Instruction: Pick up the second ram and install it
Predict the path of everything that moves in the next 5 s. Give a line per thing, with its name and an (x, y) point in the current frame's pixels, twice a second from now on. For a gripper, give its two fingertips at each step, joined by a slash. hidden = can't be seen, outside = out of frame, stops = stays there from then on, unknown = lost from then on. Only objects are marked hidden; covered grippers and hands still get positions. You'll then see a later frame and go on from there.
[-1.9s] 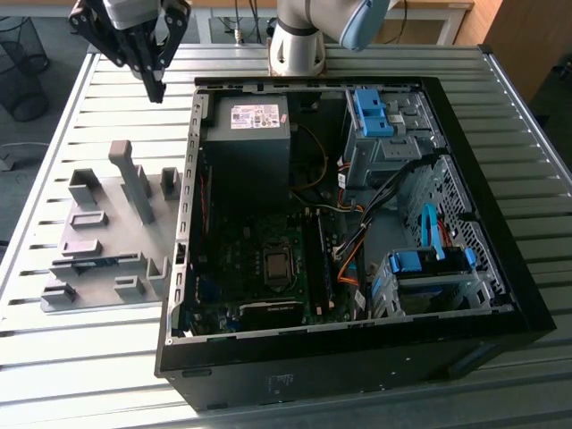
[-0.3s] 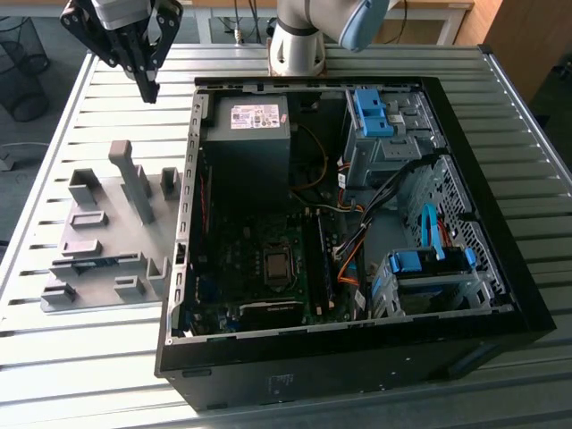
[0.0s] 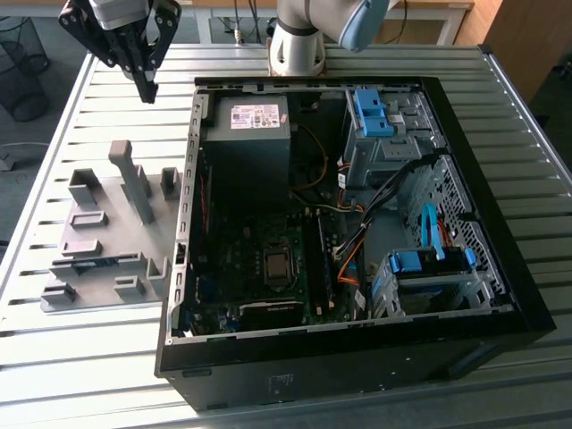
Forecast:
black two-finger gripper: (146, 100)/(152, 100) (144, 100)/(151, 100) (142, 100)/(149, 100) (141, 100)/(147, 100) (140, 100)/(146, 100) (138, 100)/(144, 100) (136, 100)/(142, 100) (133, 101)/(139, 101) (130, 101)/(137, 101) (128, 101)/(134, 101) (126, 101)/(132, 101)

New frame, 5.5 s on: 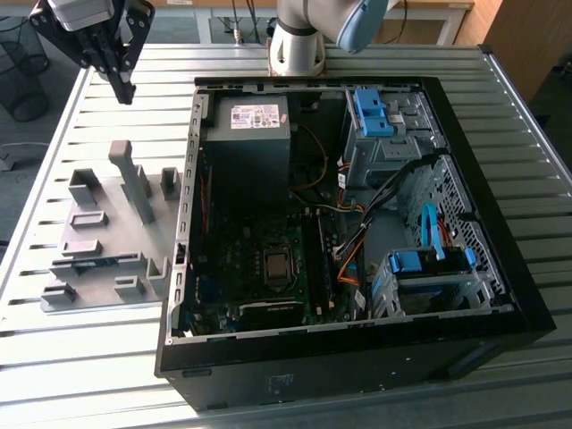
black two-finger gripper: (123, 101)/(130, 101) (121, 101)/(128, 101) (120, 101)/(126, 101) (118, 102)/(124, 102) (116, 102)/(122, 102) (114, 102)/(120, 102) (111, 102)/(117, 102) (109, 102)/(115, 102) stops

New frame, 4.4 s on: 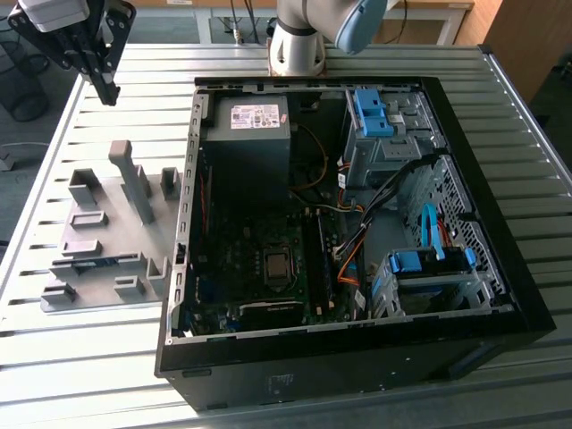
black two-finger gripper: (107, 102)/(113, 102) (106, 102)/(112, 102) (103, 104)/(110, 104) (97, 109)/(104, 109) (89, 115)/(96, 115) (77, 122)/(84, 122) (65, 129)/(72, 129) (58, 133)/(65, 133) (54, 137)/(61, 137) (49, 142)/(56, 142) (44, 147)/(52, 147)

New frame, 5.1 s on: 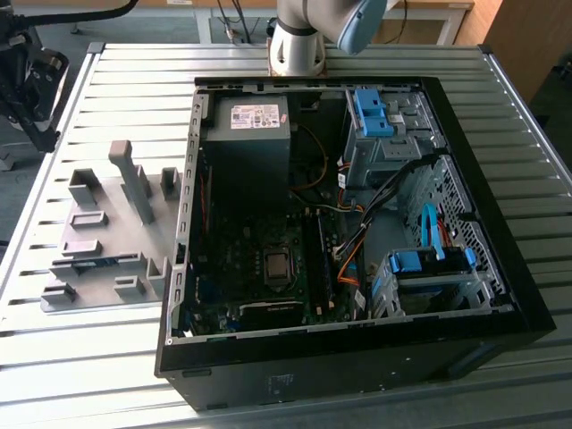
black two-finger gripper: (43, 148)/(51, 148) (40, 155)/(48, 155) (38, 158)/(47, 158) stops

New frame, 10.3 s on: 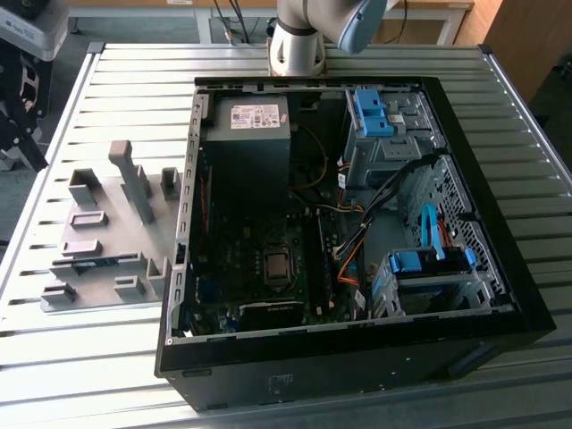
black two-finger gripper: (40, 170)/(45, 165) (40, 170)/(45, 165) (41, 170)/(45, 166) (41, 172)/(46, 166) (43, 173)/(47, 168) (45, 175)/(48, 170) (46, 179)/(51, 170) (42, 190)/(55, 165) (40, 196)/(57, 165) (40, 200)/(56, 169) (40, 204)/(55, 173)

